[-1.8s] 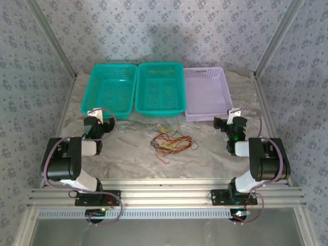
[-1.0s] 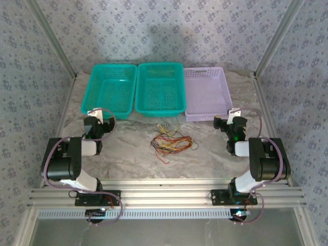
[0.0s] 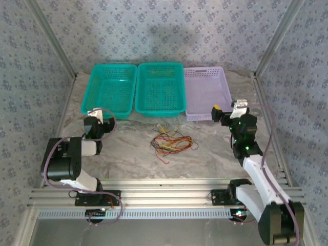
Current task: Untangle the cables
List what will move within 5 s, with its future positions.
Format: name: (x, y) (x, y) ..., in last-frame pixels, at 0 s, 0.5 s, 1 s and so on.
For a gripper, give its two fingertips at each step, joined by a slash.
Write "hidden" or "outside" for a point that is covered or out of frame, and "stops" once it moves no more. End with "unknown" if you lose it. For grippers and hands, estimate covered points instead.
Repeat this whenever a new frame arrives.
robot's left gripper: (94, 119)/(111, 117) (94, 119)/(111, 117) (89, 116)/(106, 113) (83, 127)/(97, 115) (97, 137)/(111, 126) (119, 147)/(137, 143) (141, 145)/(158, 142) (153, 148)/(168, 146) (156, 148)/(168, 147) (159, 149)/(163, 148) (158, 150)/(158, 150)
robot's right gripper: (216, 105)/(235, 105) (220, 108)/(237, 110) (213, 109)/(228, 112) (200, 115)/(214, 117) (183, 129)/(200, 125) (176, 135)/(190, 129) (176, 135)/(190, 129) (177, 134)/(191, 128) (177, 133)/(192, 127) (177, 134)/(191, 127) (174, 138)/(188, 132)

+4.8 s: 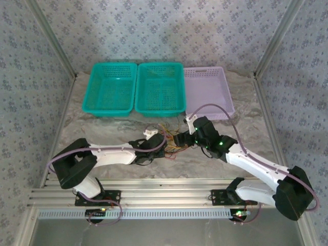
red cable: (172, 144) (170, 146) (169, 148) (168, 146) (167, 138) (174, 134) (172, 141) (169, 149) stops
yellow cable: (169, 140) (167, 143) (165, 145) (164, 143) (165, 133) (170, 131) (166, 138) (160, 145) stops
yellow cable: (172, 140) (170, 143) (167, 146) (165, 144) (161, 136) (165, 134) (162, 140) (158, 147) stops
red cable: (168, 147) (166, 149) (165, 151) (163, 148) (159, 140) (162, 136) (159, 142) (155, 148) stops
black cable: (173, 141) (171, 144) (169, 146) (164, 143) (155, 134) (157, 132) (157, 138) (155, 143) stops
robot's left gripper: (160, 149)/(160, 149) (153, 152)/(154, 152) (151, 153)/(152, 153) (147, 150)/(147, 150) (129, 143)/(129, 143) (129, 138)/(129, 138) (130, 139)/(131, 139) (120, 148)/(120, 148) stops
robot's right gripper: (176, 136)/(190, 129) (168, 138)/(181, 132) (158, 144)/(169, 137) (167, 136)/(167, 136) (183, 123)/(183, 123) (200, 123)/(200, 123) (204, 132)/(204, 132) (209, 133)/(216, 135) (196, 134)/(204, 136) (177, 133)/(187, 132) (175, 128)/(182, 126)

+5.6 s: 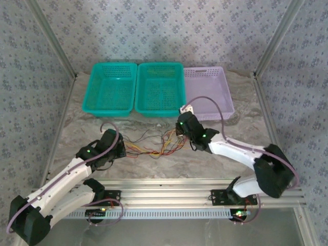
red cable: (168, 149) (184, 145) (200, 141) (206, 132) (205, 120) (204, 107) (203, 107) (206, 106) (208, 104) stops
red cable: (155, 148) (155, 147) (156, 146) (157, 146) (159, 146) (161, 146) stops
robot's left gripper: (121, 148)/(121, 148) (121, 150)/(121, 150) (119, 151)/(120, 151) (119, 152)/(120, 152) (122, 150)/(122, 150) (125, 151)/(125, 151) (127, 151)/(127, 151) (127, 151)/(127, 151) (127, 152)/(127, 152) (128, 151)/(128, 151) (130, 151)/(130, 151)
robot's right gripper: (181, 120)/(181, 120) (209, 110)/(209, 110) (229, 103)/(229, 103) (238, 85)/(238, 85) (230, 66)/(230, 66) (224, 70)/(224, 70) (215, 83)/(215, 83) (211, 82)/(218, 82) (207, 75)/(218, 77) (190, 107)/(202, 108) (175, 141)/(186, 138)

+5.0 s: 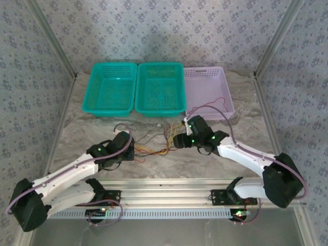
yellow cable: (162, 143) (163, 143) (163, 143) (163, 143) (163, 143) (164, 141) (176, 131) (199, 125) (221, 118) (218, 105) (189, 93)
yellow cable: (161, 146) (162, 146) (162, 146) (161, 146) (162, 146) (162, 144) (169, 142) (173, 146) (166, 148) stops
red cable: (162, 146) (162, 147) (162, 147) (161, 147) (162, 147) (162, 146) (162, 143) (160, 143) (156, 142) stops
robot's left gripper: (130, 150)/(130, 150) (131, 152)/(131, 152) (130, 151)/(130, 151) (129, 151)/(129, 151) (131, 152)/(131, 152) (131, 152)/(131, 152) (130, 152)/(131, 152) (119, 152)/(120, 152) (112, 149)/(112, 149) (113, 148)/(113, 148) (117, 148)/(118, 148)
robot's right gripper: (176, 140)/(187, 138) (174, 142)/(183, 138) (181, 138)/(181, 138) (185, 128)/(191, 127) (175, 133)/(182, 132) (175, 132)/(176, 132) (190, 120)/(190, 120) (214, 116)/(214, 116) (239, 107)/(239, 107) (238, 94)/(238, 94) (200, 71)/(200, 71)

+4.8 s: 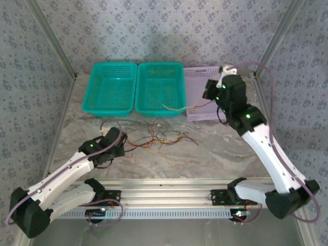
yellow cable: (195, 99) (179, 85) (165, 92) (159, 98) (159, 99) (161, 99) (161, 99) (162, 99) stops
robot's left gripper: (116, 148)/(116, 148) (120, 149)/(120, 149) (122, 149)/(122, 149) (122, 150)/(122, 150) stops
robot's right gripper: (211, 81)/(211, 81) (180, 64)/(180, 64) (165, 77)/(165, 77) (162, 94)/(162, 94) (161, 97)/(164, 96) (158, 82)/(169, 78) (162, 90)/(173, 87) (157, 92)/(166, 91) (154, 92)/(163, 92) (152, 95)/(157, 95) (157, 100)/(167, 99)

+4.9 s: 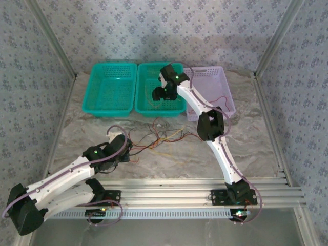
yellow cable: (166, 148) (166, 148) (166, 148) (167, 147) (167, 147) (167, 146) (169, 139) (177, 134) (183, 134) (185, 131) (188, 125)
red cable: (159, 140) (159, 140) (159, 140) (160, 140) (159, 140) (159, 139) (158, 137) (159, 137) (168, 141) (174, 142) (177, 138)
black cable: (158, 139) (158, 139) (158, 139) (158, 139) (158, 139) (157, 138) (155, 140) (156, 140) (159, 144) stops
robot's left gripper: (123, 152)/(123, 151) (122, 152)/(123, 152) (123, 152)/(123, 152) (125, 149)/(125, 149) (125, 148)/(125, 148) (124, 148)/(125, 148) (121, 151)/(121, 151) (125, 145)/(125, 145) (118, 147)/(130, 146) (131, 146)/(143, 144) (149, 149)/(160, 149)
robot's right gripper: (155, 99)/(165, 99) (158, 100)/(170, 98) (156, 102)/(169, 98) (165, 126)/(178, 119) (169, 146)/(180, 140) (169, 144)/(171, 143) (184, 127)/(184, 127) (202, 119)/(202, 119) (202, 116)/(202, 116) (207, 106)/(207, 106) (210, 91)/(210, 91)

